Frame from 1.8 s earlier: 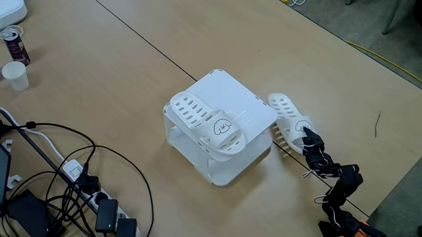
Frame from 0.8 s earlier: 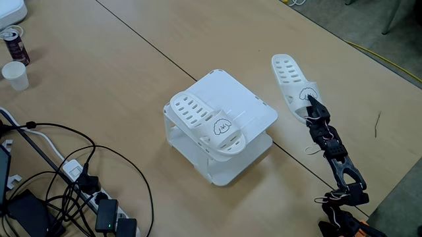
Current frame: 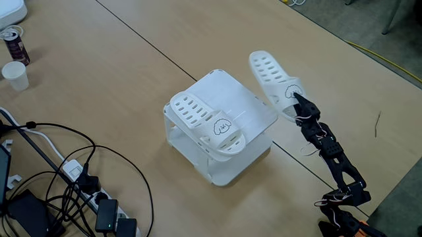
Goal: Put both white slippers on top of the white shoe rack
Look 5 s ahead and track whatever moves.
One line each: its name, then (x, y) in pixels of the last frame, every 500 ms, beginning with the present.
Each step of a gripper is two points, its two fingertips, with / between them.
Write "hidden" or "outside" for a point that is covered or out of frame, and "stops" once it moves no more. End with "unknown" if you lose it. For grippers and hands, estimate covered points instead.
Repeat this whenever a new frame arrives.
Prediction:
white slipper with dog drawing: (279, 86) (256, 82) (238, 94) (236, 99) (235, 101) stops
gripper: (294, 94)/(293, 95) (277, 90)/(276, 90) (261, 99)/(260, 100) (257, 102)/(257, 103) (256, 104)/(255, 104) (254, 105)/(254, 105) (254, 104)/(253, 109) (254, 104)/(252, 110) (256, 105)/(254, 112) (265, 109)/(262, 115) (276, 113)/(276, 113)

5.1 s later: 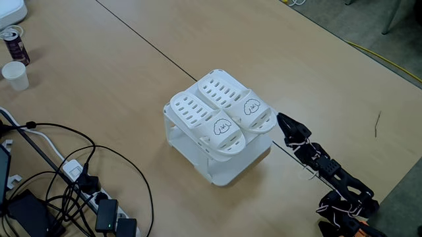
gripper: (279, 114)/(279, 114) (291, 119)/(291, 120) (285, 121)/(285, 121) (278, 122)/(278, 123) (273, 126)/(273, 126) (275, 124)/(275, 125) (274, 125)/(274, 125) (270, 133)/(269, 133) (268, 134)/(268, 135) (264, 128)/(264, 129) (274, 135)/(274, 135)

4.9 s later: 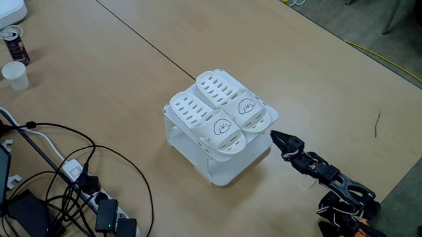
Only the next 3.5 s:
gripper: (271, 131)/(271, 132) (281, 145)/(280, 145) (305, 138)/(305, 138) (353, 160)/(352, 159) (376, 183)/(376, 182) stops

